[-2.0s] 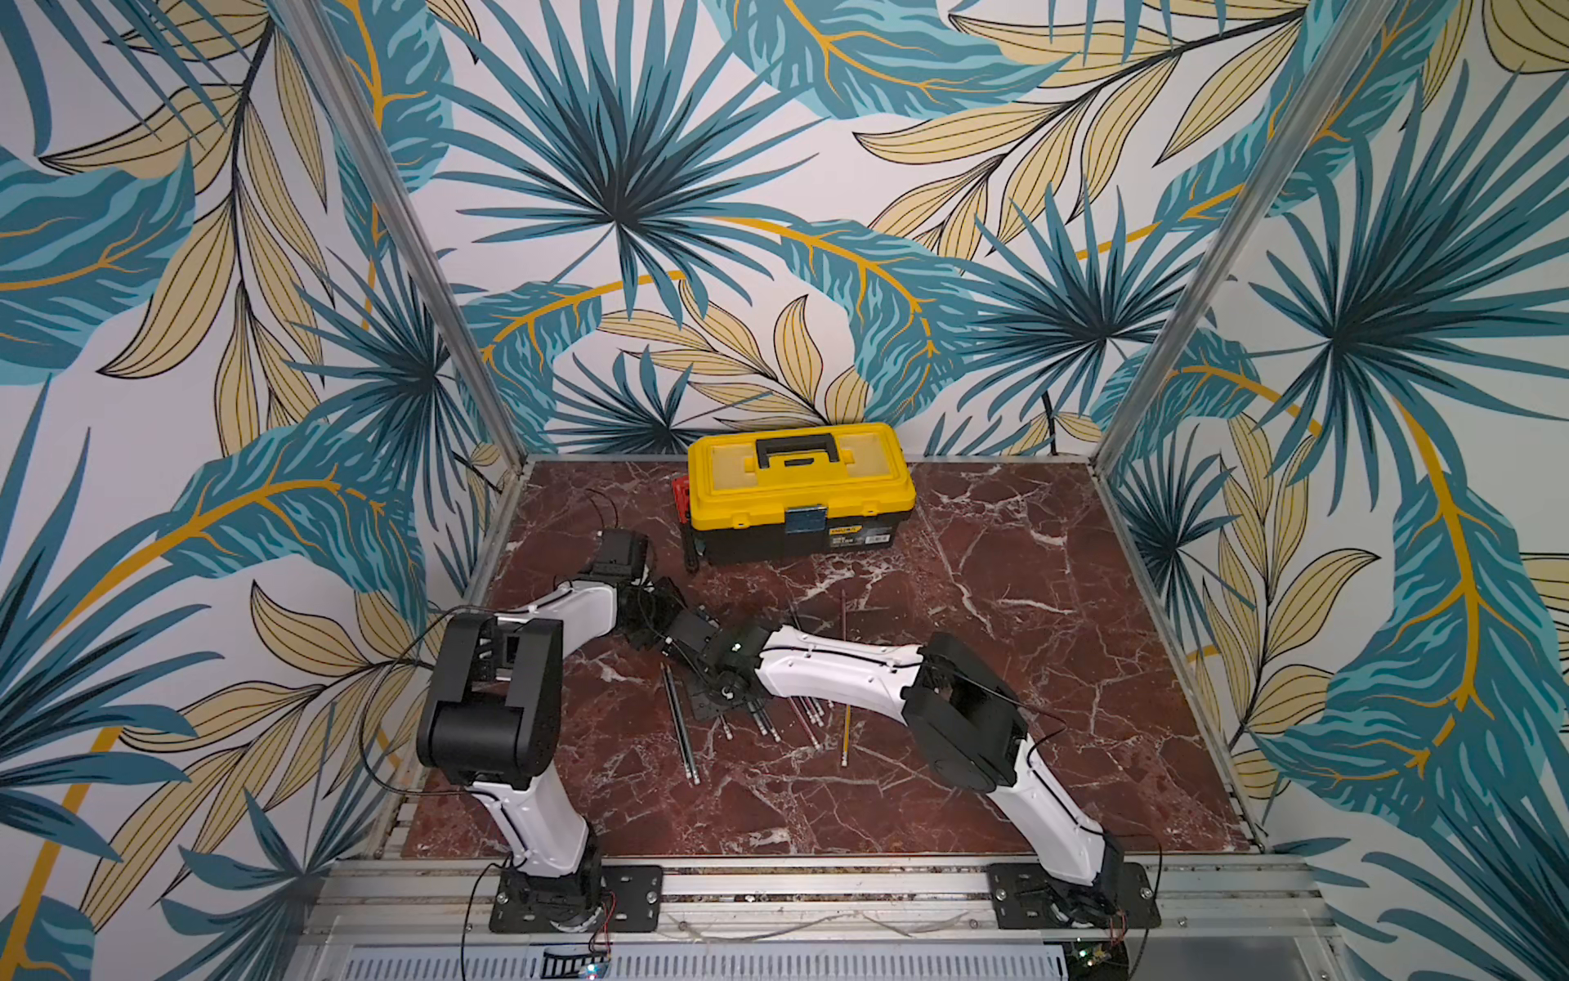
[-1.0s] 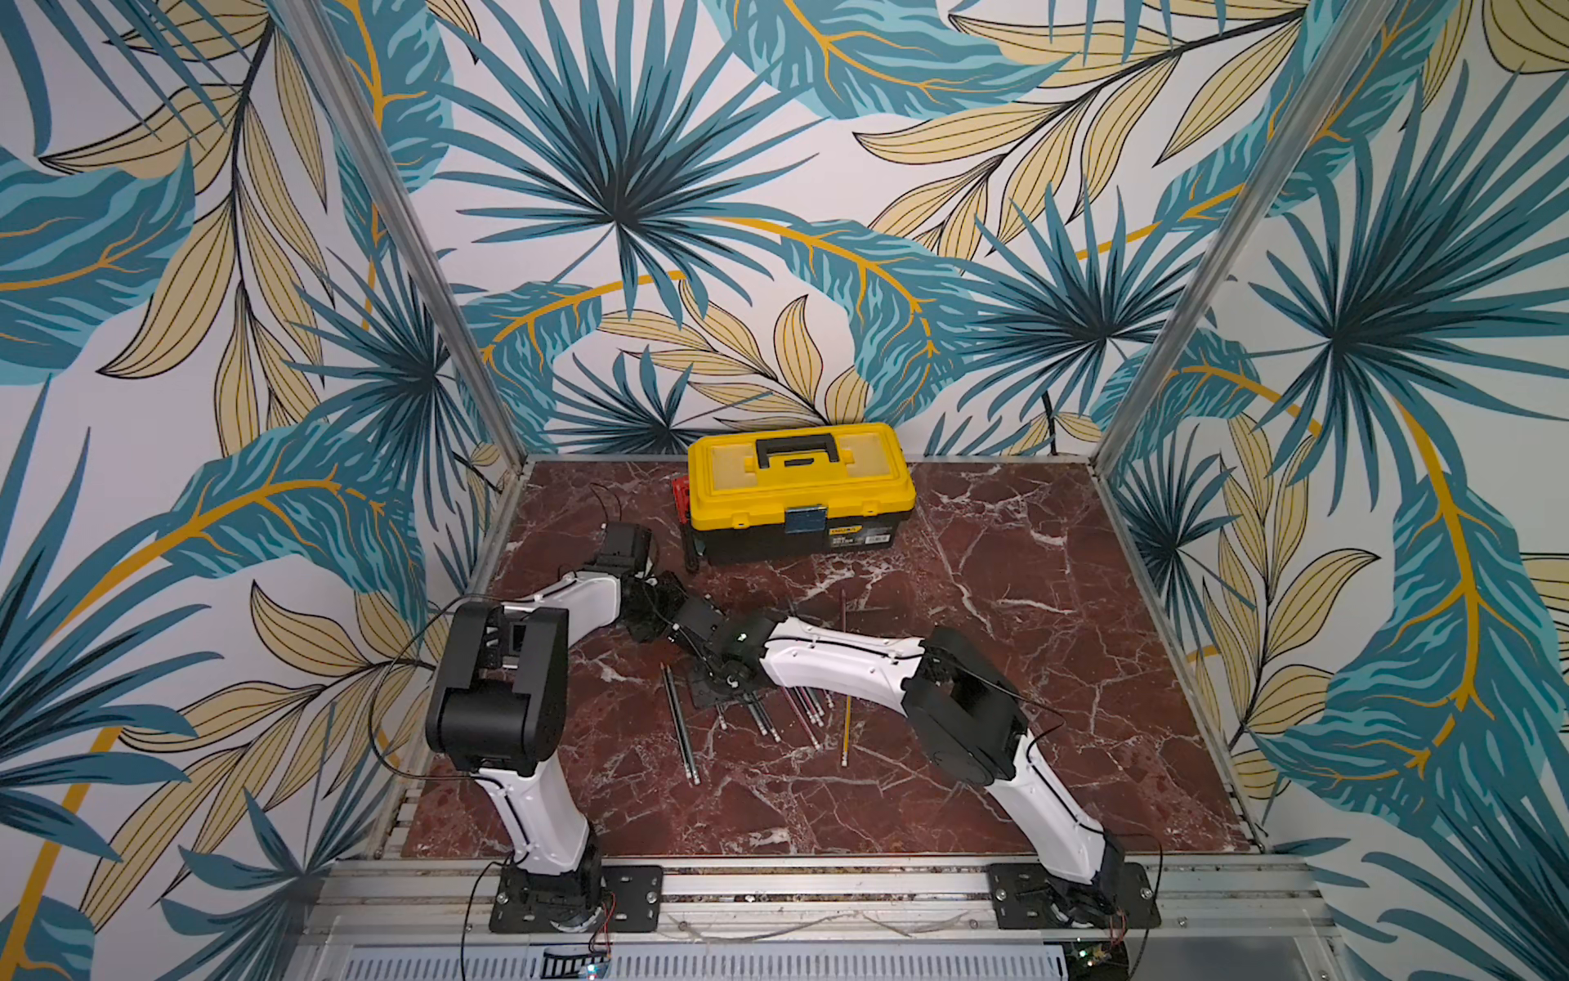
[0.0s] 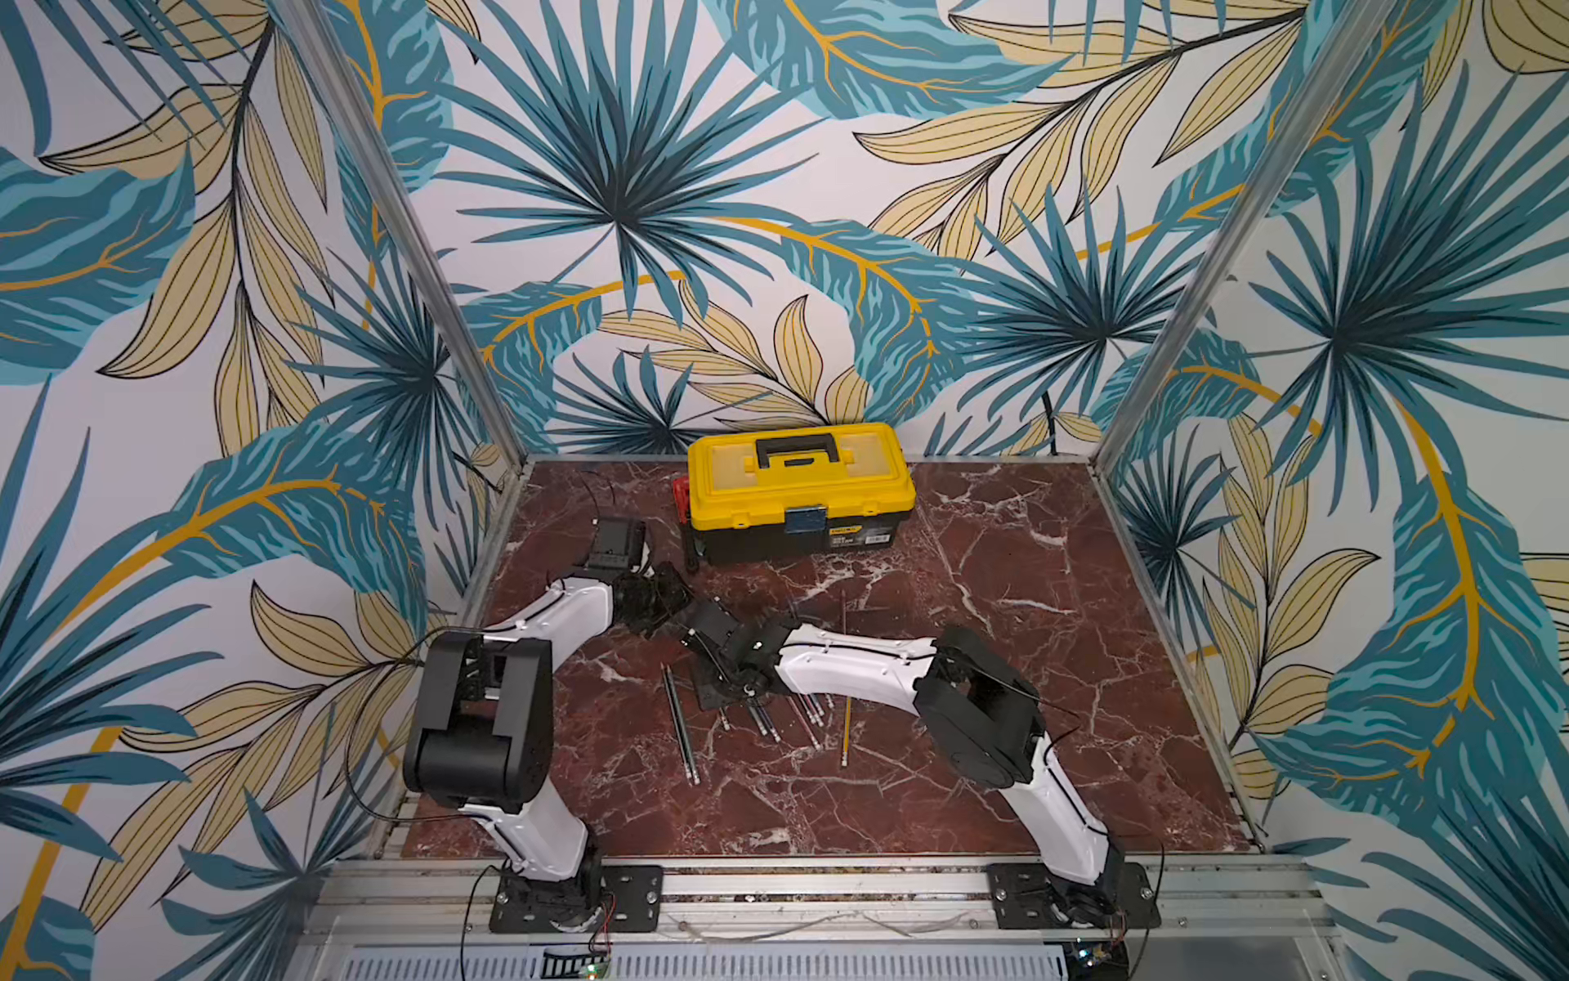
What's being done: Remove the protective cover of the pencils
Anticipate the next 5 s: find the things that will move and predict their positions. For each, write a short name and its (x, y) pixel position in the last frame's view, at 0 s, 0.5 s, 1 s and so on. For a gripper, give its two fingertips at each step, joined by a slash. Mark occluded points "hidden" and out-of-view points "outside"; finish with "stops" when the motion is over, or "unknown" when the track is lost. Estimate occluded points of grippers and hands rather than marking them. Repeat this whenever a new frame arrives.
dark pencil: (704, 672) (704, 670) (704, 670) (702, 667) (701, 665) (700, 664) (697, 663) (704, 675) (720, 711) stops
robot's right gripper: (711, 686)/(713, 685) (711, 683)/(712, 682) (710, 681)/(712, 681) (707, 675)/(708, 674) (705, 675)/(707, 675) (698, 674)/(708, 671) (702, 672)/(704, 672) (703, 680)/(704, 680) (716, 719)/(717, 719) (710, 714)/(712, 714) (702, 716)/(703, 716)

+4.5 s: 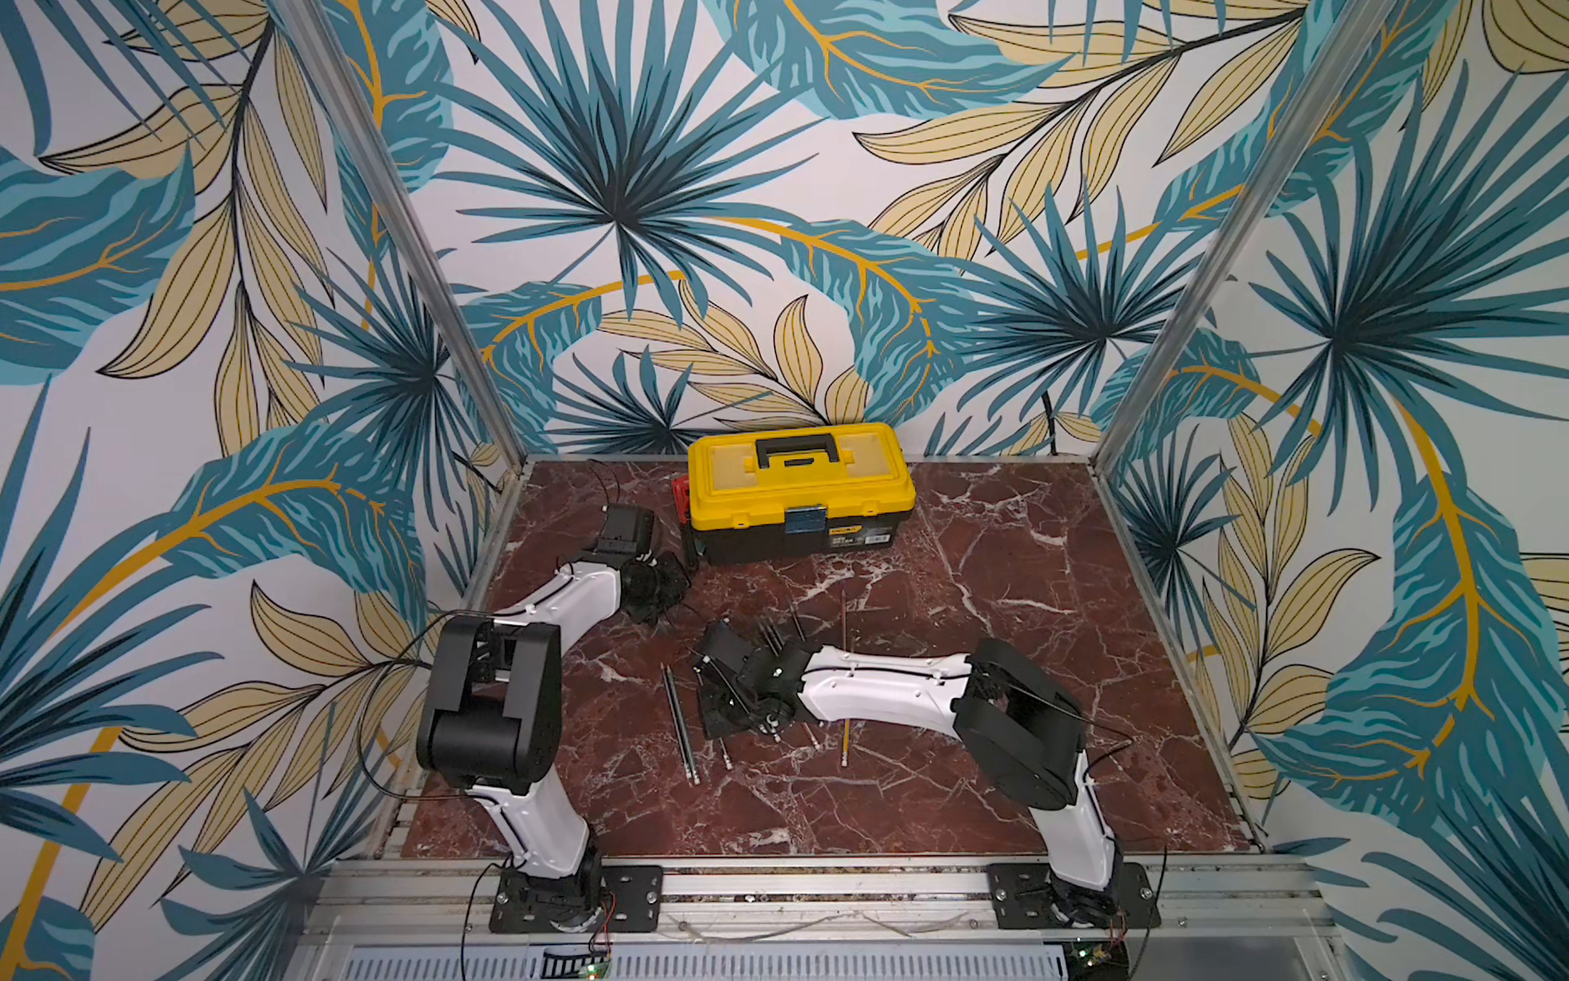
robot's right gripper: (711, 715)/(712, 714) (702, 716)/(703, 715) (702, 720)/(708, 719) (698, 722)/(705, 721) (709, 730)/(721, 728) (694, 753)/(706, 752) (694, 749)/(707, 747) (701, 715)/(720, 710) (733, 684)/(744, 681) (741, 696)/(751, 692) (741, 701)/(750, 698)

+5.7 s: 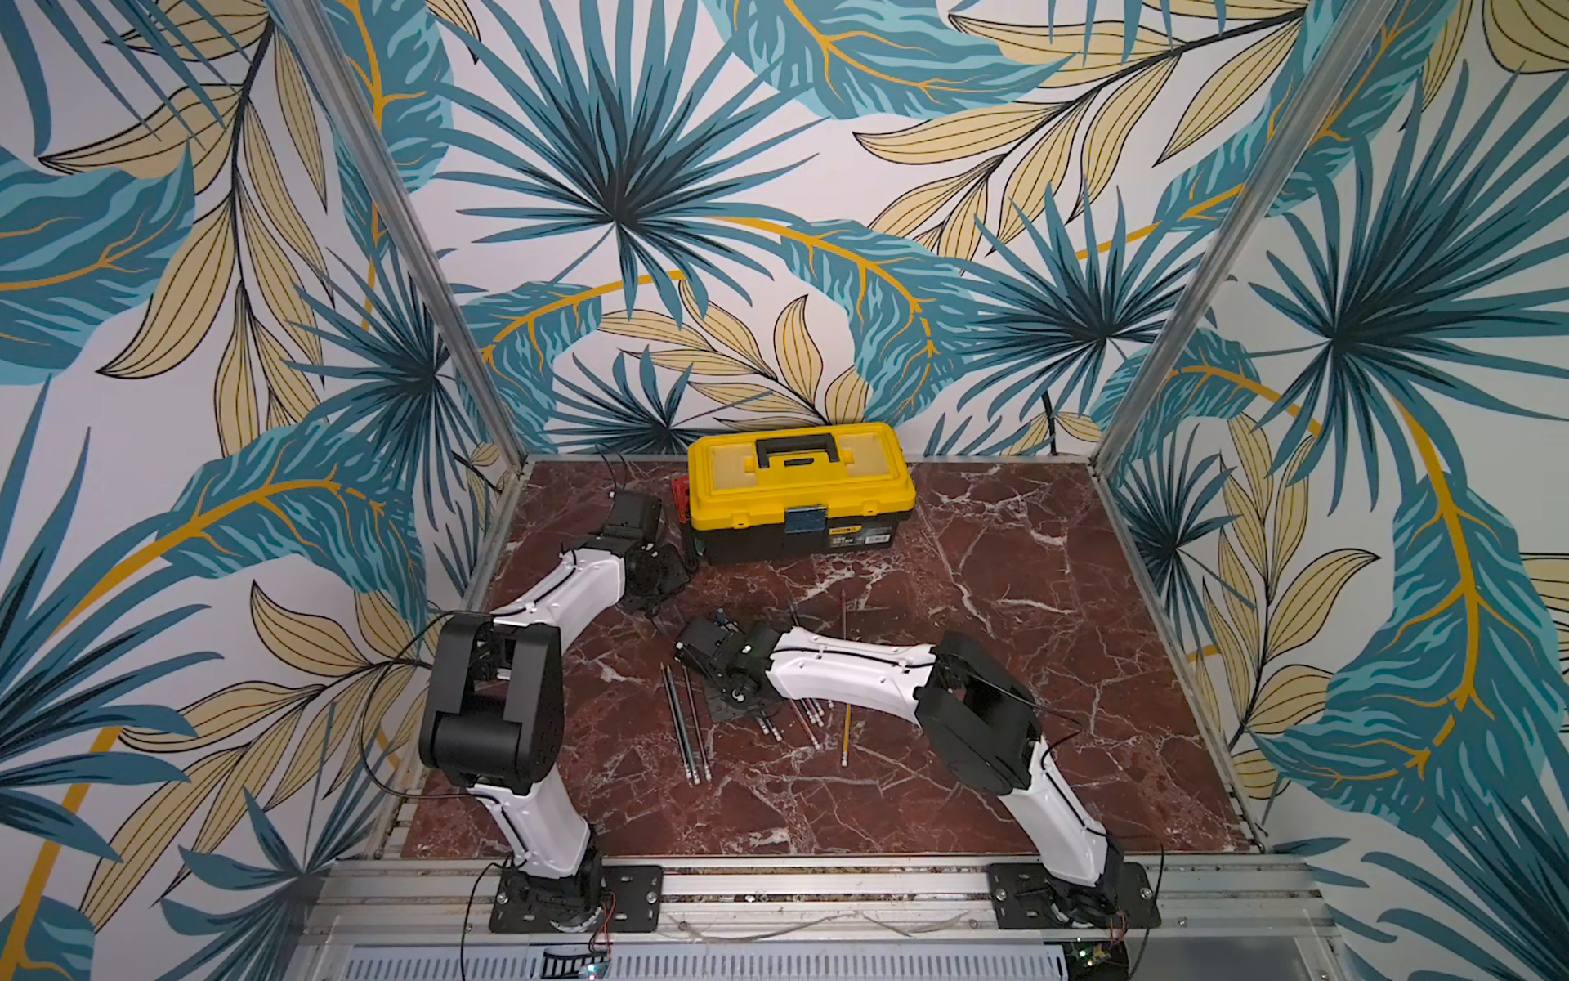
robot's left gripper: (667, 590)/(679, 583) (667, 587)/(679, 581) (667, 587)/(679, 581) (667, 587)/(679, 581) (667, 588)/(678, 581) (664, 591)/(675, 582) (690, 598)/(699, 588) (693, 598)/(704, 586) stops
robot's right gripper: (731, 699)/(739, 696) (733, 696)/(740, 693) (739, 689)/(746, 687) (739, 693)/(746, 691) (739, 693)/(744, 691) (736, 694)/(738, 693) (730, 683)/(731, 683) (726, 675)/(727, 674) stops

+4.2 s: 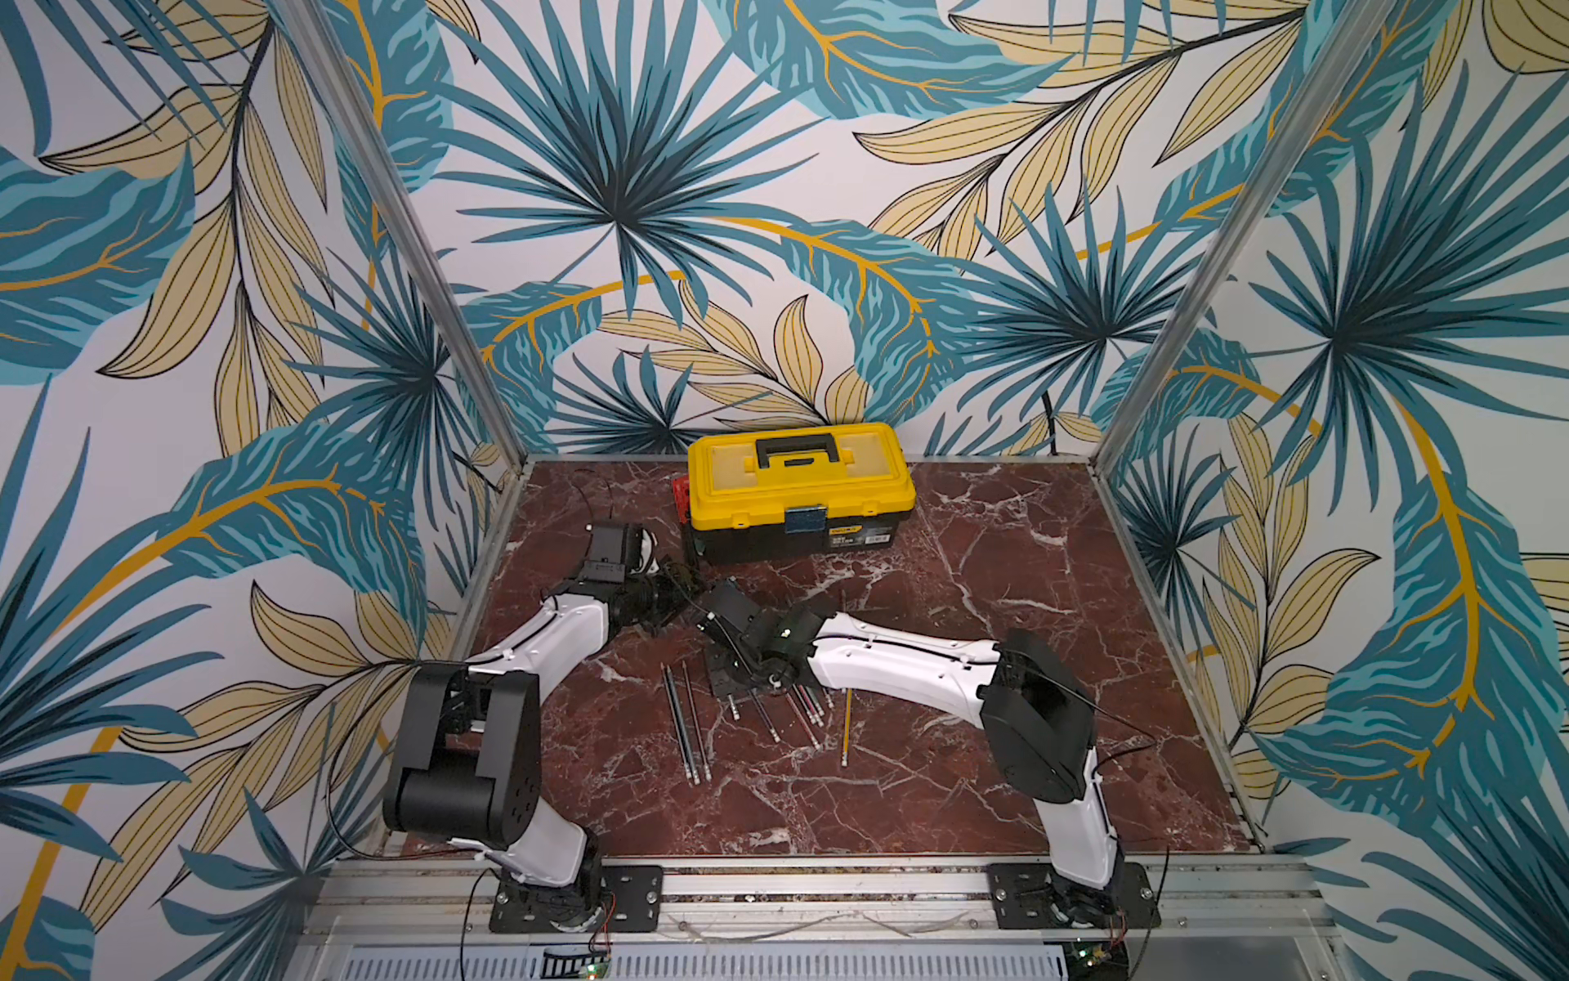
dark pencil: (716, 660) (723, 672) (730, 684) (733, 696) (721, 707) (711, 715) stops
robot's right gripper: (720, 669)/(722, 668) (719, 663)/(720, 662) (721, 681)/(723, 680) (738, 706)/(740, 705) (718, 715)/(719, 715) (711, 724)/(712, 724) (702, 724)/(706, 724) (698, 723)/(708, 721) (698, 723)/(708, 721) (698, 728)/(712, 726) (692, 737)/(706, 735)

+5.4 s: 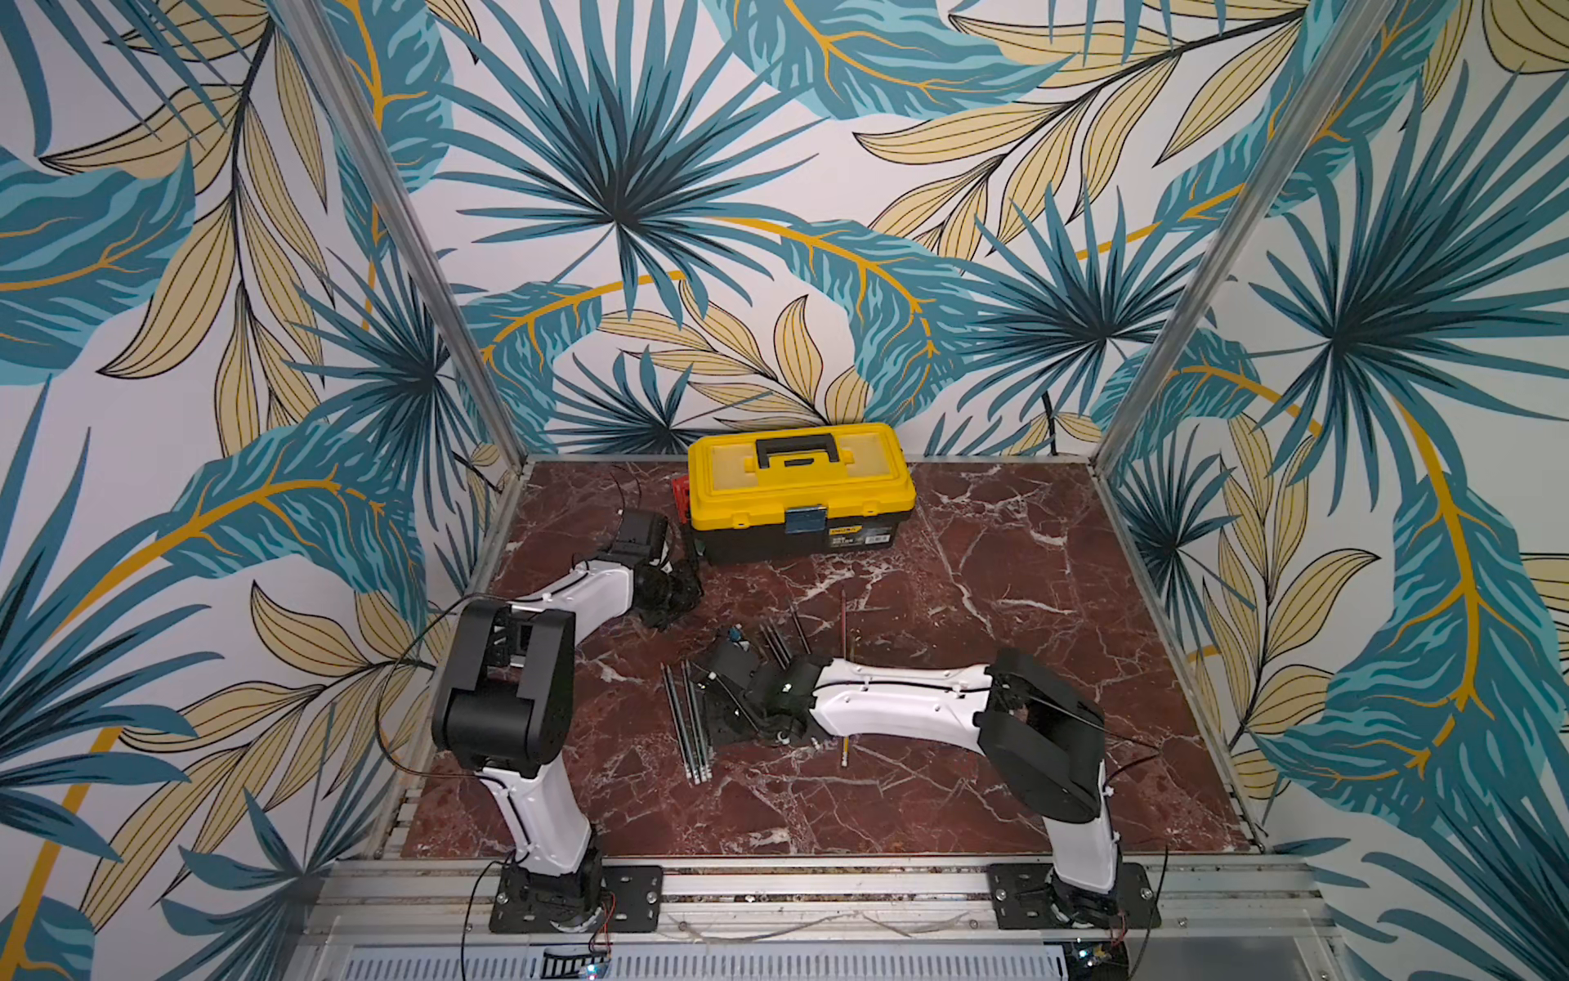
robot's left gripper: (696, 603)/(699, 601) (695, 605)/(698, 603) (689, 613)/(697, 608) (689, 611)/(696, 607) (690, 598)/(697, 594) (675, 584)/(682, 579) (685, 583)/(694, 576) (709, 595)/(719, 585) (725, 600)/(734, 592) stops
robot's right gripper: (704, 721)/(731, 715) (726, 689)/(755, 682) (737, 695)/(757, 690) (744, 702)/(761, 696) (748, 707)/(758, 703) (747, 705)/(750, 703) (749, 704)/(750, 703) (746, 681)/(748, 680) (744, 677)/(746, 676) stops

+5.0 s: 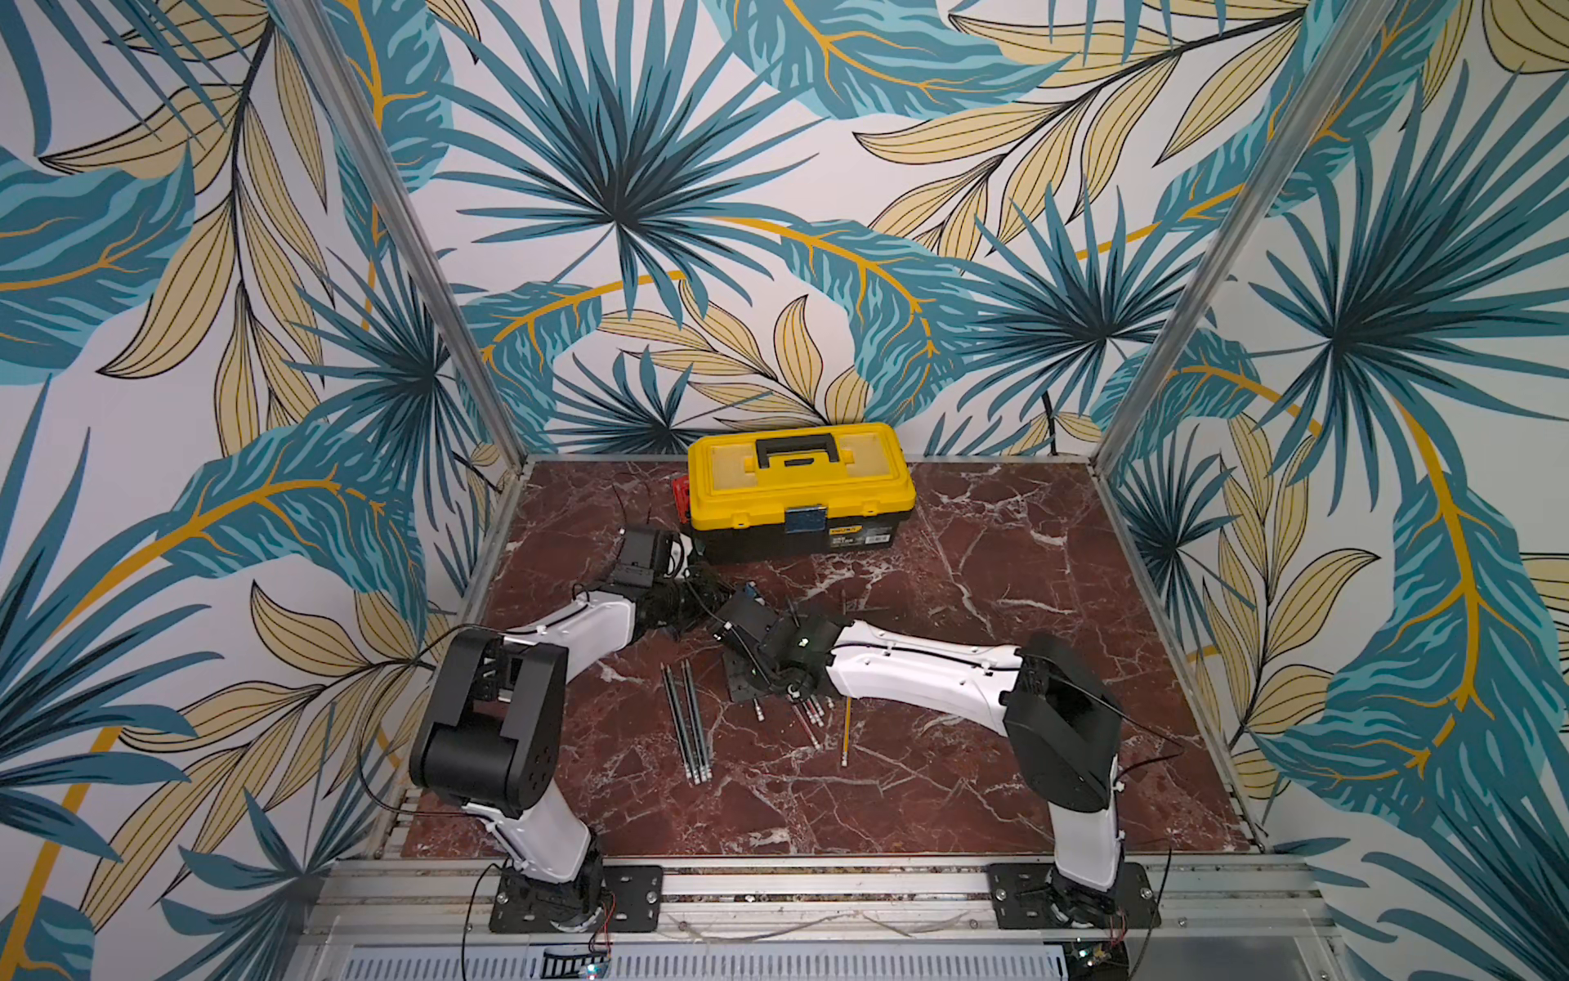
dark pencil: (738, 660) (737, 664) (742, 676) (748, 703) (747, 702) (735, 705) (729, 709) stops
robot's left gripper: (731, 597)/(734, 595) (731, 597)/(734, 595) (726, 605)/(728, 603) (715, 596)/(717, 594) (709, 569)/(712, 566) (715, 574)/(718, 571) (715, 581)/(718, 579) (714, 585)/(717, 583) (712, 585)/(715, 583) (714, 595)/(717, 594) (706, 601)/(710, 599)
robot's right gripper: (735, 673)/(750, 669) (739, 677)/(742, 676) (737, 688)/(739, 688) (742, 723)/(744, 722) (747, 717)/(750, 716) (738, 721)/(740, 721) (728, 724)/(732, 723) (726, 723)/(735, 722) (721, 717)/(737, 715) (741, 687)/(761, 684) (763, 684)/(784, 681)

